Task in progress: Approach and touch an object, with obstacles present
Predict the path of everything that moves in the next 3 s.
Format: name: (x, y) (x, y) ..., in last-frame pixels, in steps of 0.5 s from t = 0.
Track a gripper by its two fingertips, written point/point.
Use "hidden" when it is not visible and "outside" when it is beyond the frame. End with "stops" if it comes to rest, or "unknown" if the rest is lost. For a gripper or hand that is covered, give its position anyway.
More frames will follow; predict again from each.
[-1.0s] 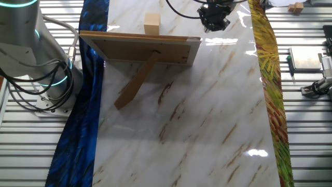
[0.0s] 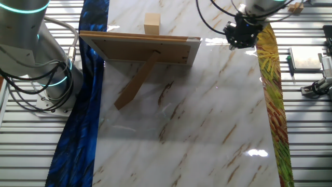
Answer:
gripper: (232, 50)/(232, 50) (232, 50)/(232, 50) (236, 59)/(236, 59) (236, 81)/(236, 81) (235, 86)/(235, 86) (235, 90)/(235, 90) (238, 110)/(238, 110)

